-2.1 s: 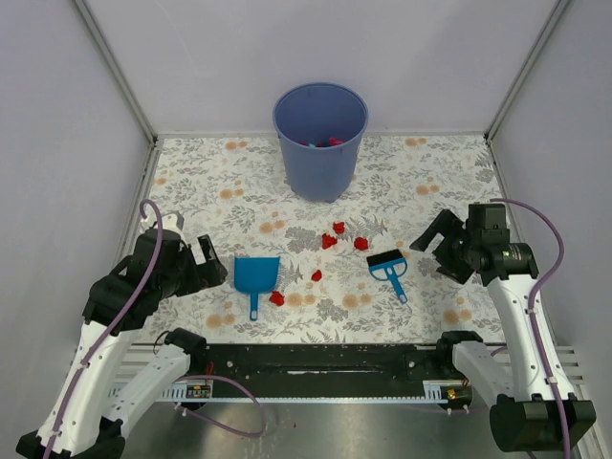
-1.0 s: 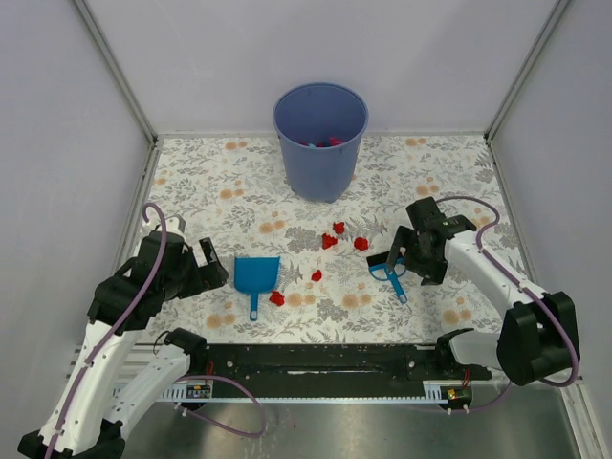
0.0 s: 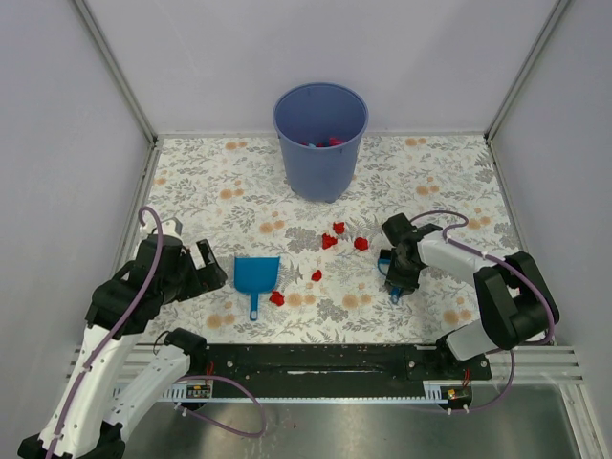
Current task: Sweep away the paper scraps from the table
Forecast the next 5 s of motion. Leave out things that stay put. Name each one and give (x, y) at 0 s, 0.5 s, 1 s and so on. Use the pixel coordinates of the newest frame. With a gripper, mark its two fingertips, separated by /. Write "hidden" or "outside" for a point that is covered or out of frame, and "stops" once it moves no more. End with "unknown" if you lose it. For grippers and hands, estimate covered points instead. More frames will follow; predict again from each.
blue hand brush: (395, 271) (395, 260) (355, 230) (303, 227) (279, 237) (272, 235) (269, 224) (269, 189) (265, 175) (255, 162) (252, 153)
robot's left gripper: (190, 286)/(225, 275) (196, 284)/(230, 274) (226, 253)/(254, 246) (247, 232)/(270, 225) (254, 228)/(267, 225) (262, 223)/(263, 223) (258, 213)/(259, 213) (252, 186)/(253, 185) (247, 176)/(247, 174) (233, 163)/(233, 162) (234, 156)/(234, 155)
robot's right gripper: (391, 292)/(399, 294) (391, 285)/(398, 286) (363, 253)/(370, 254) (307, 261)/(314, 260) (286, 263)/(292, 261) (282, 265)/(289, 263) (261, 245)/(292, 241) (303, 198)/(315, 211) (284, 177)/(292, 191) (307, 166)/(310, 179) (275, 169)/(281, 177)

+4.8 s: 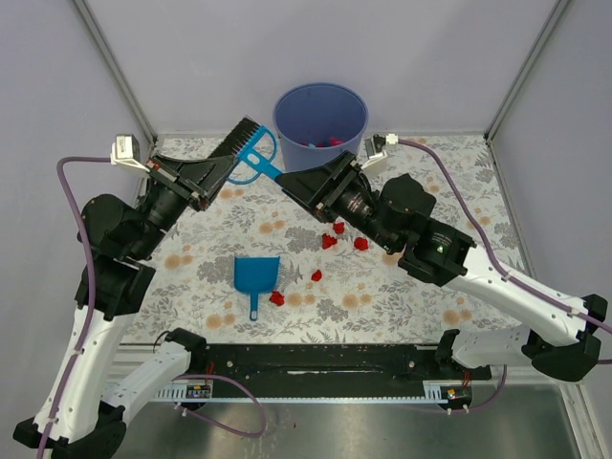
blue hand brush: (253, 155) (249, 150) (279, 160) (309, 171) (331, 197) (340, 224) (339, 237) (338, 242) (339, 241) (315, 240) (288, 238)
blue dustpan: (256, 280) (256, 280) (256, 280) (256, 280) (256, 280) (256, 280) (256, 280) (256, 280) (256, 280) (262, 259) (268, 252)
robot's left gripper: (235, 157)/(235, 156) (231, 154)/(230, 152) (230, 156)/(230, 152) (232, 209)/(254, 195) (221, 277)/(256, 276) (229, 292)/(263, 293) (235, 305)/(260, 304) (240, 308)/(264, 309) (252, 307)/(261, 307) (251, 290)/(258, 290) (252, 279)/(259, 280)
robot's right gripper: (278, 175)/(285, 184) (274, 168)/(278, 173) (275, 170)/(276, 171) (323, 183)/(324, 185) (371, 205)/(373, 206) (357, 233)/(359, 234) (358, 240)/(360, 241) (353, 242)/(355, 242) (355, 240)/(358, 241) (334, 237)/(337, 238) (296, 232)/(298, 232)

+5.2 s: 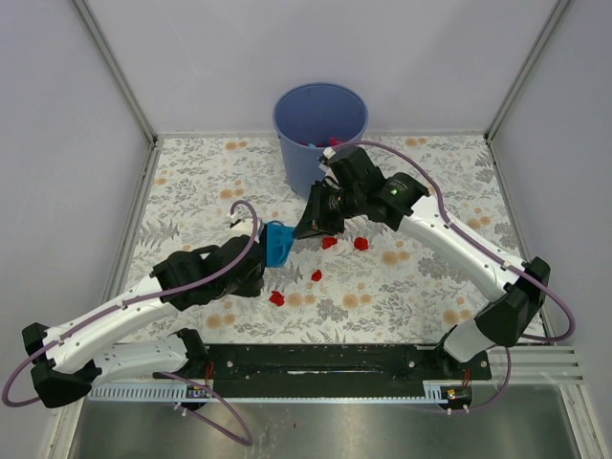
blue hand brush: (279, 237) (280, 256) (289, 244) (304, 247) (308, 255) (319, 255) (357, 247) (352, 244) (343, 244) (336, 254) (333, 259)
blue dustpan: (271, 250) (274, 270) (253, 277) (245, 301) (246, 313) (275, 304) (316, 291) (313, 294) (304, 296) (309, 292) (310, 292)
red paper scrap: (276, 298) (276, 298) (276, 298) (276, 298) (276, 298) (287, 288) hidden hidden (328, 265) stops
small red paper scrap: (317, 275) (317, 275) (317, 275) (317, 275) (317, 275) (317, 275) (333, 271) (339, 269) (340, 269) hidden hidden
large red paper scrap: (329, 241) hidden (329, 241) (329, 241) hidden (329, 241) (329, 241) (328, 241) (327, 242) (320, 250) (318, 252)
robot's left gripper: (254, 281)/(261, 282) (250, 287)/(257, 289) (232, 296)/(239, 297) (223, 318)/(230, 319) (223, 325)/(229, 327) (251, 313)/(257, 317) (291, 300)/(296, 305) (282, 304)/(287, 308) (275, 310)/(281, 314) (279, 308)/(284, 312) (281, 305)/(286, 310)
robot's right gripper: (295, 235)/(297, 236) (300, 249)/(303, 249) (306, 237)/(309, 238) (318, 239)/(320, 239) (318, 245)/(321, 245) (328, 246)/(330, 246) (365, 240)/(368, 239) (363, 238)/(365, 238) (350, 235)/(352, 235) (346, 248)/(348, 248) (339, 251)/(341, 250)

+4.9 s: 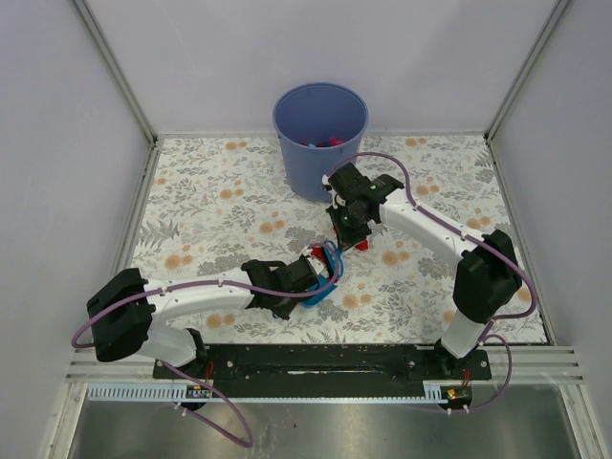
blue hand brush: (334, 256) (327, 269) (326, 270) (320, 260) (321, 253) (326, 247) (318, 246) (321, 232) (345, 208) (366, 214) (380, 225)
blue dustpan: (310, 292) (310, 292) (309, 289) (302, 281) (296, 274) (292, 268) (288, 259) (291, 247) (305, 229) (328, 209) (345, 180)
large red paper scrap: (318, 252) hidden hidden (305, 266) (308, 262) (311, 255) (303, 255) (298, 255) (308, 239) (329, 218) (346, 186)
robot's left gripper: (281, 305)/(286, 310) (282, 305)/(286, 310) (282, 302)/(287, 306) (277, 294)/(282, 298) (269, 289)/(275, 293) (266, 287)/(272, 290) (263, 281)/(269, 284) (266, 273)/(272, 277) (273, 255)/(280, 259) (299, 228)/(306, 231) (315, 201)/(322, 204)
robot's right gripper: (341, 250)/(343, 249) (332, 262)/(334, 260) (332, 262)/(334, 261) (330, 256)/(332, 254) (329, 244)/(331, 243) (335, 241)/(337, 240) (325, 243)/(327, 242) (328, 226)/(331, 225) (364, 193)/(367, 193) (382, 206)/(385, 206) (395, 227)/(397, 227)

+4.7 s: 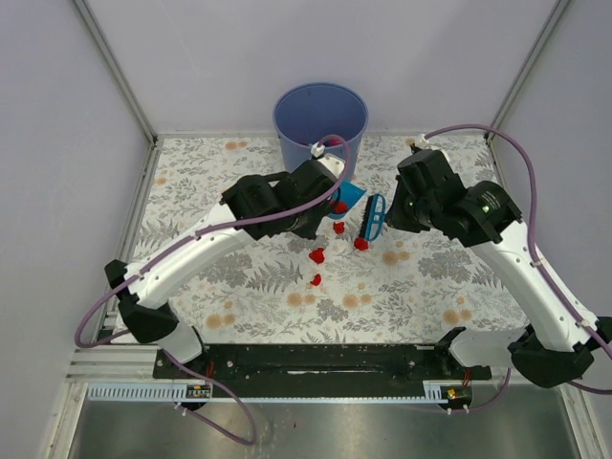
blue hand brush: (376, 217) (383, 233) (382, 240) (381, 247) (378, 247) (378, 247) (378, 248) (373, 244) (368, 236) (361, 226) (387, 248)
blue dustpan: (338, 200) (352, 161) (350, 131) (348, 100) (353, 49) (338, 37) (319, 64) (281, 142) (264, 212) (295, 259) (318, 273)
large red paper scrap: (339, 208) (353, 167) (343, 138) (334, 109) (340, 82) (326, 140) hidden hidden hidden hidden hidden
round red paper scrap: (361, 244) (361, 244) (361, 244) (361, 244) (361, 244) (361, 244) (361, 244) (361, 244) hidden (361, 244) (378, 256)
robot's left gripper: (305, 221)/(312, 225) (322, 187)/(329, 189) (325, 166)/(332, 167) (333, 132)/(339, 130) (349, 86)/(350, 80) (340, 69)/(338, 62) (322, 101)/(321, 94) (271, 178)/(275, 174) (238, 252)/(245, 251) (271, 286)/(278, 287) (291, 296)/(298, 298)
robot's right gripper: (387, 218)/(390, 218) (398, 235)/(401, 236) (401, 249)/(404, 250) (396, 249)/(399, 250) (394, 248)/(397, 249) (394, 249)/(396, 250) (395, 251)/(397, 252) (392, 244)/(394, 245) (372, 236)/(375, 237) (371, 219)/(373, 220) (394, 245)/(396, 246)

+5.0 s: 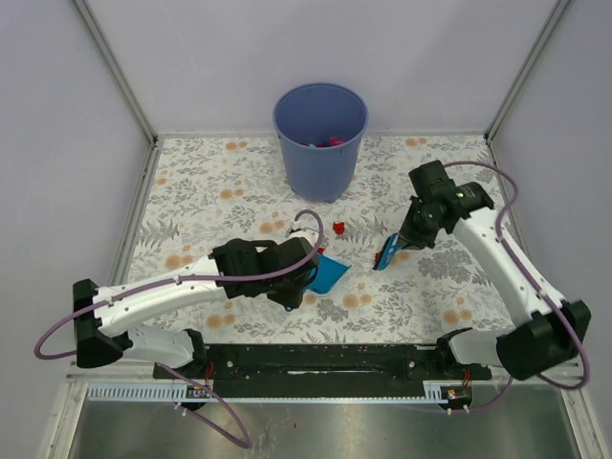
blue hand brush: (389, 250) (412, 227) (414, 214) (407, 213) (400, 223) (391, 235) (383, 245) (379, 250) (381, 250) (396, 237) (417, 223)
blue dustpan: (320, 274) (343, 278) (354, 283) (357, 288) (360, 289) (363, 285) (364, 282) (365, 281) (365, 282) (362, 279) (365, 260)
robot's left gripper: (293, 297)/(299, 299) (315, 292)/(320, 297) (325, 294)/(330, 299) (331, 299)/(336, 303) (330, 300)/(334, 304) (334, 294)/(338, 298) (335, 292)/(339, 296) (335, 291)/(340, 296) (335, 293)/(340, 297) (333, 291)/(337, 295) (333, 275)/(338, 279)
robot's right gripper: (400, 245)/(402, 246) (428, 232)/(431, 232) (421, 218)/(424, 218) (416, 214)/(418, 214) (409, 225)/(412, 225) (400, 239)/(402, 238) (392, 245)/(394, 244) (389, 251)/(391, 251) (389, 254)/(392, 254) (402, 239)/(405, 240) (431, 225)/(433, 225)

